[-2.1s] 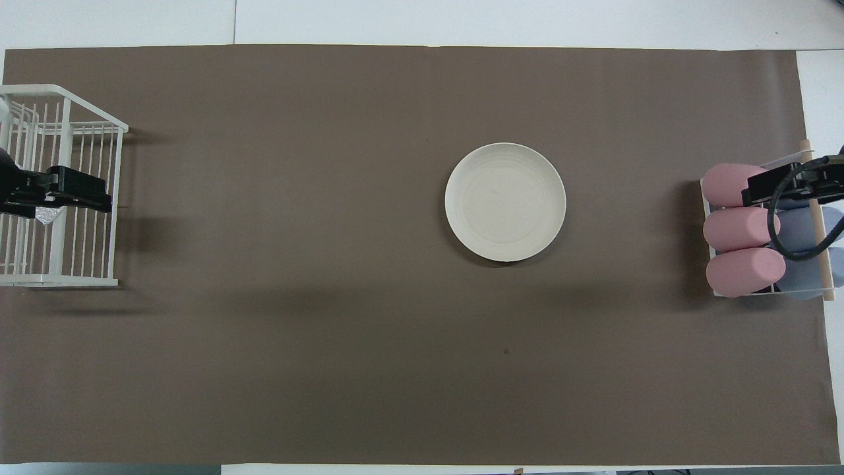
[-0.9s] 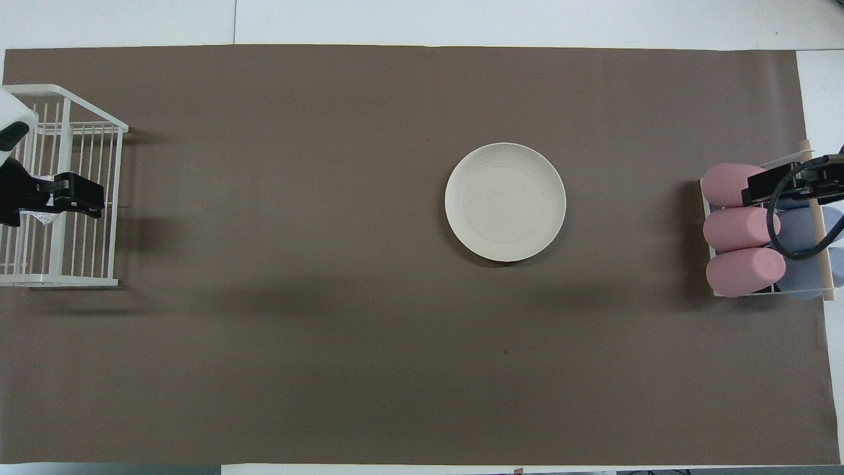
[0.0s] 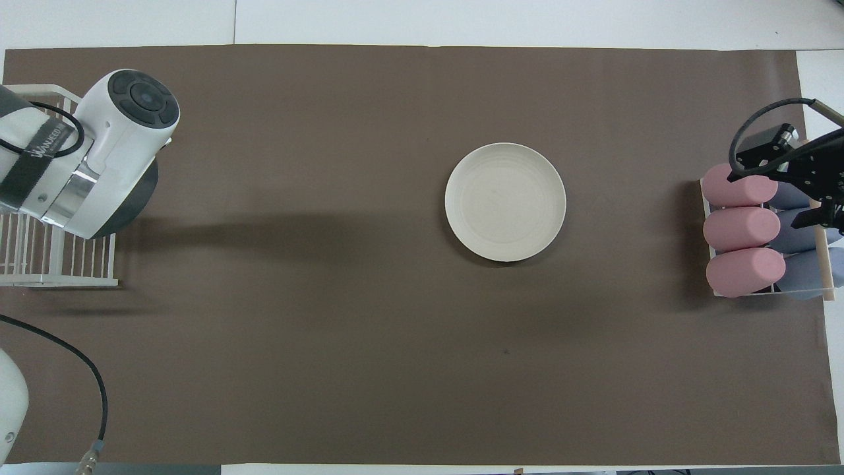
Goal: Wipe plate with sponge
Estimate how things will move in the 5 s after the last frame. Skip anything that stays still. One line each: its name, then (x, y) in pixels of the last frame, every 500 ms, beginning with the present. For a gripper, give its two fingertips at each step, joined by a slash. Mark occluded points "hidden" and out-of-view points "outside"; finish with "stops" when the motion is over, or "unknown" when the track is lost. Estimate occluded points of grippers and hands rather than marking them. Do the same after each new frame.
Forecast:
silver mesh sponge: hidden hidden hidden hidden (75, 197) (152, 181) (231, 195) (306, 251) (371, 279) stops
robot's left gripper: (95, 196)/(24, 184) (88, 195)/(21, 182) (56, 193)/(42, 191) (44, 184)/(41, 183) (69, 176)/(66, 176) (133, 165)/(131, 166) (211, 188)/(210, 190) (271, 240)/(271, 242) (339, 270)/(339, 271) (346, 271)/(346, 272) (346, 272)/(347, 273)
robot's right gripper: (795, 218)/(734, 175) (764, 231)/(722, 171) (724, 245)/(698, 179) (722, 246)/(699, 179) (721, 248)/(698, 181) (706, 249)/(683, 181) (620, 257)/(600, 188) (541, 261)/(522, 195) (442, 276)/(430, 211) (390, 287)/(379, 222) (386, 329)/(375, 264)

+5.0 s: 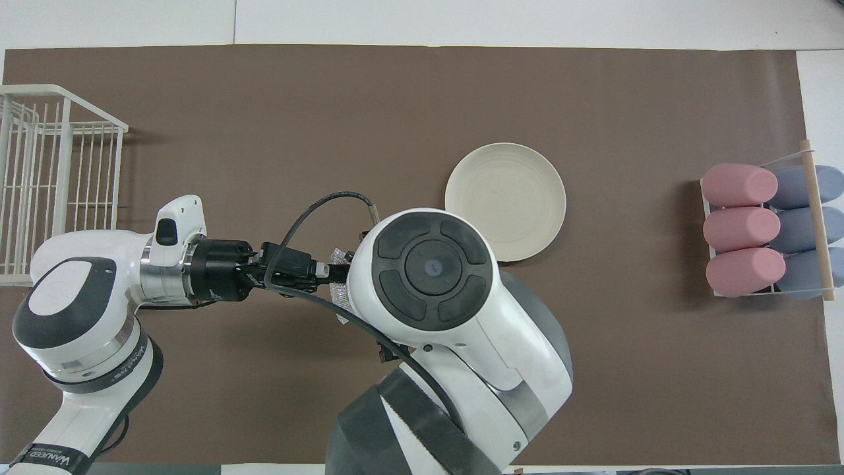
silver mesh sponge: (373, 281) (373, 282) (372, 283) (372, 286) (388, 272) (433, 238) (470, 221) (491, 219) (505, 218) (477, 231) (524, 213)
robot's left gripper: (346, 272)/(347, 273) (345, 271)/(346, 272) (345, 271)/(345, 272) (346, 278)/(346, 279) (340, 277)/(343, 289) (308, 278)/(303, 293) (254, 278)/(230, 284) (230, 277)/(192, 278) (220, 264)/(179, 267) (218, 259)/(177, 262) (217, 255)/(176, 259)
robot's right gripper: (384, 329)/(372, 265) (404, 320)/(393, 252) (393, 317)/(383, 256) (386, 290)/(384, 280) (396, 278)/(395, 271) (460, 219)/(458, 214) (482, 216)/(480, 212) (516, 207)/(514, 203) (516, 208)/(513, 204) (485, 221)/(483, 216) (537, 200)/(534, 196)

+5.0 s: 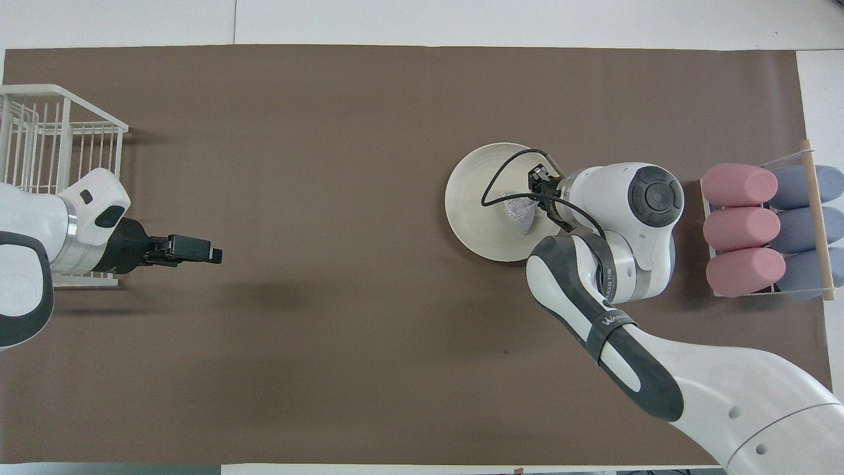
silver mesh sponge: (526, 212) (476, 235) (468, 236) (475, 231) (479, 270) (460, 274) (440, 272) (440, 259) stops
robot's left gripper: (217, 255)/(176, 259) (214, 250)/(173, 254) (209, 239)/(168, 244) (233, 232)/(195, 245) (278, 221)/(255, 245) (291, 221)/(281, 248) (337, 254)/(329, 269) (406, 265)/(389, 277) (434, 266)/(414, 277) (439, 268)/(432, 273) (437, 269)/(436, 270)
robot's right gripper: (536, 200)/(533, 196) (479, 228)/(477, 224) (479, 226)/(477, 222) (493, 223)/(490, 218) (495, 267)/(492, 260) (475, 268)/(473, 261) (459, 256)/(457, 249) stops

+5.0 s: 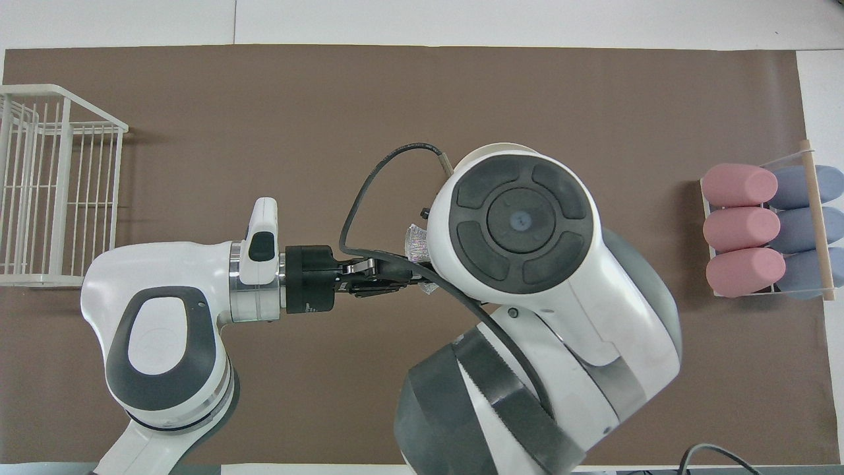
silver mesh sponge: (442, 256) (452, 251) (421, 253) (367, 242) (334, 236) (226, 234) hidden hidden hidden hidden hidden
robot's left gripper: (437, 269)/(436, 270) (439, 270)/(438, 271) (418, 274)/(417, 275) (358, 261)/(356, 262) (288, 247)/(285, 248) (224, 251)/(221, 251) (131, 245)/(126, 245) (39, 227)/(34, 227) (21, 205)/(16, 204) (40, 211)/(37, 210) (50, 210)/(34, 206)
robot's right gripper: (462, 252)/(460, 245) (512, 252)/(496, 222) (652, 229)/(593, 185) (779, 196)/(705, 186) (804, 193)/(730, 194) (800, 201)/(728, 204) (797, 201)/(725, 204) (824, 208)/(750, 210) (831, 211)/(758, 212) stops

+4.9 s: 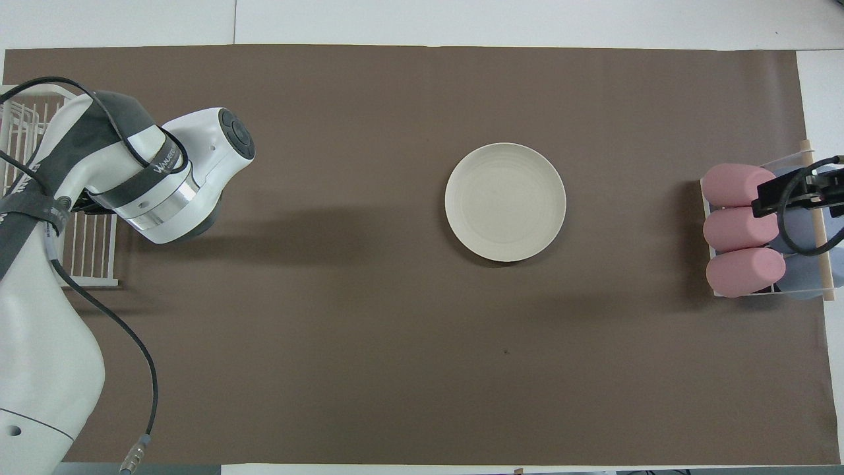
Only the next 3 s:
robot's left gripper: (46, 209)/(39, 207) (73, 212)/(14, 198) (80, 206)/(12, 194) (78, 184)/outside (28, 198)/outside (63, 196)/outside (89, 211)/(14, 223)

